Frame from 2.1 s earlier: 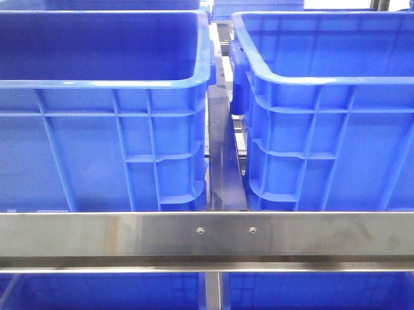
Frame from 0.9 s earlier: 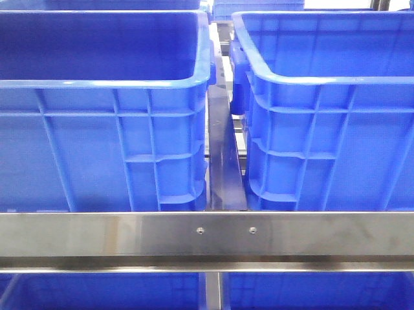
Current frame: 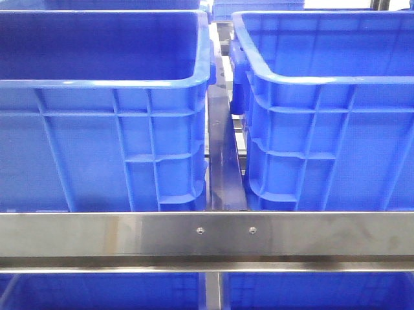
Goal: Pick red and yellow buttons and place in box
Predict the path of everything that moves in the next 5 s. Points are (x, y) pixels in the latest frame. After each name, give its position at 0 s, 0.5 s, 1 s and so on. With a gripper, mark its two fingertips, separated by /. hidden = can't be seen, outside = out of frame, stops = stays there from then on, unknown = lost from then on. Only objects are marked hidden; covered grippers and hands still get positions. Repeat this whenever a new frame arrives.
red push button: hidden hidden hidden hidden hidden hidden (97, 39) (128, 2) hidden hidden hidden
left gripper: outside outside (65, 87)/(106, 83) (71, 101)/(107, 98) (77, 106)/(108, 102) (79, 83)/(106, 76) (82, 59)/(103, 50) (116, 12)/(135, 6) outside outside outside

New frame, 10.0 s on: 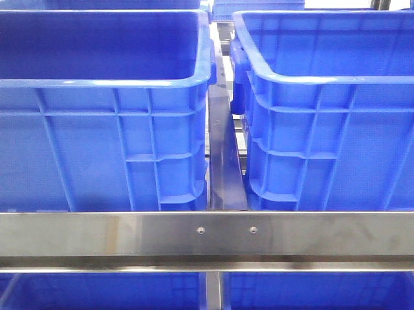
red push button: hidden hidden (407, 26) (401, 61) (398, 77) hidden hidden (401, 85) stops
right gripper: outside outside outside (394, 40)/(411, 48) (386, 67)/(407, 71) (381, 87)/(404, 89) (382, 87)/(409, 90) outside outside outside outside

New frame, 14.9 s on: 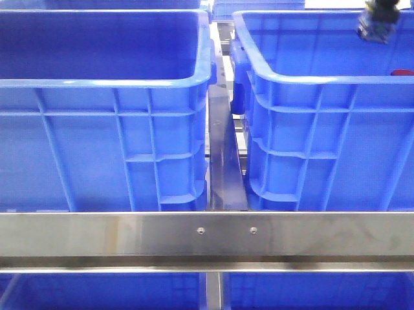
yellow push button: (378, 20) (351, 66) hidden hidden (341, 87) stops
right gripper: outside (342, 44)/(366, 46) (327, 74)/(351, 77) (323, 73)/(350, 76) (324, 60)/(348, 62) outside outside outside outside outside outside

